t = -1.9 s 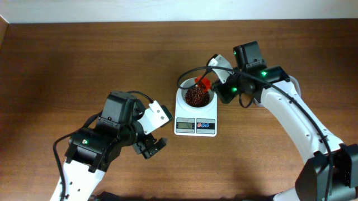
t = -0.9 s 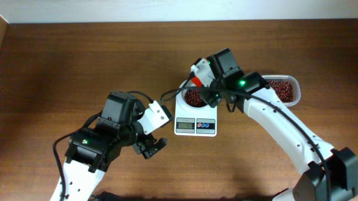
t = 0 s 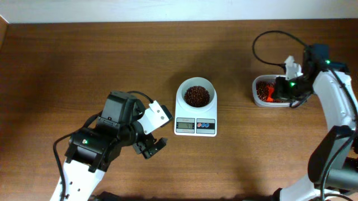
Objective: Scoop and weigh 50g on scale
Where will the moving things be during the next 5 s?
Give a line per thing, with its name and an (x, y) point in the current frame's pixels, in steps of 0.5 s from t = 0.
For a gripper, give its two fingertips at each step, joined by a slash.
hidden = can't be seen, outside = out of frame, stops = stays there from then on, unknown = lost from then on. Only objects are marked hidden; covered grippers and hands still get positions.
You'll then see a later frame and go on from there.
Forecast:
red measuring scoop: (278, 92) (285, 94) (287, 89) (270, 86) (228, 89) (212, 89) (215, 88) (220, 85) (248, 82) (287, 84) (278, 103)
robot's right gripper: (272, 96)/(272, 96) (296, 97)/(296, 97) (297, 96)/(297, 96) (267, 85)/(267, 85) (221, 90)/(221, 90) (217, 90)/(217, 90) (217, 89)/(217, 89) (210, 90)/(210, 90) (256, 79)/(256, 79) (286, 86)/(286, 86) (282, 129)/(282, 129)

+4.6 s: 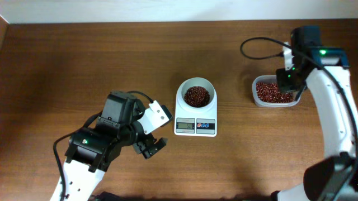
red measuring scoop: (287, 83) (276, 108) (265, 134) (261, 144) stops
robot's left gripper: (149, 113)/(166, 140) (149, 112)/(166, 139) (149, 113)/(166, 139) (149, 113)/(166, 139) (149, 112)/(166, 139) (149, 112)/(166, 139) (149, 112)/(166, 139) (149, 112)/(166, 139) (149, 112)/(166, 139) (149, 112)/(166, 139) (98, 108)/(135, 119)
robot's right gripper: (290, 85)/(290, 85) (268, 137)/(268, 137) (261, 140)/(271, 153) (273, 111)/(290, 128) (260, 123)/(288, 125) (256, 122)/(283, 119) (250, 124)/(277, 120) stops

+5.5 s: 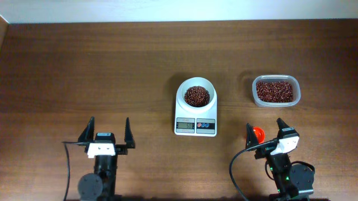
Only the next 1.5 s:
robot's left gripper: (93, 117)/(126, 118) (101, 121)/(131, 123) stops

